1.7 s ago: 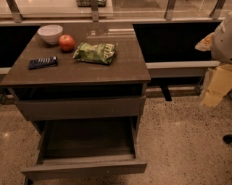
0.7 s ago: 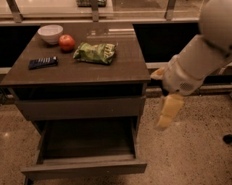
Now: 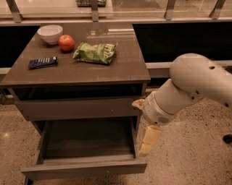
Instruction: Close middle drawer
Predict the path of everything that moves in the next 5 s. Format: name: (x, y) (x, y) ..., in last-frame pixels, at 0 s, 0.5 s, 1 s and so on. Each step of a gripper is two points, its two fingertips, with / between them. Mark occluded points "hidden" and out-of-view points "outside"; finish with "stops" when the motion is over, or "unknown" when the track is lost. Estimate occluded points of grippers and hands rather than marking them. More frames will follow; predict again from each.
robot gripper: (132, 104)/(141, 155) (126, 108)/(134, 158) (117, 117)/(122, 166) (110, 137)/(113, 169) (108, 154)/(108, 169) (108, 165)/(109, 170) (113, 169)/(113, 173) (125, 176)/(127, 180) (128, 176)/(129, 180) (126, 176)/(128, 180) (123, 177)/(123, 180)

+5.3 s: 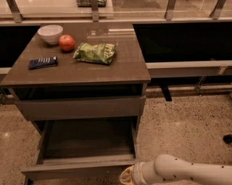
gray wooden drawer: (86, 148) (86, 147) (87, 144) (87, 138) (87, 138) (87, 137) (87, 134) (87, 132) (87, 129) (87, 127) (87, 126)
robot gripper: (120, 177)/(121, 181) (116, 175)/(117, 178) (114, 172)/(114, 175) (112, 163)/(112, 166) (112, 160)/(112, 163) (112, 155)/(113, 158) (112, 150)/(112, 153) (112, 147)/(112, 150) (111, 143)/(111, 145) (110, 138)/(110, 140) (111, 136)/(111, 139)

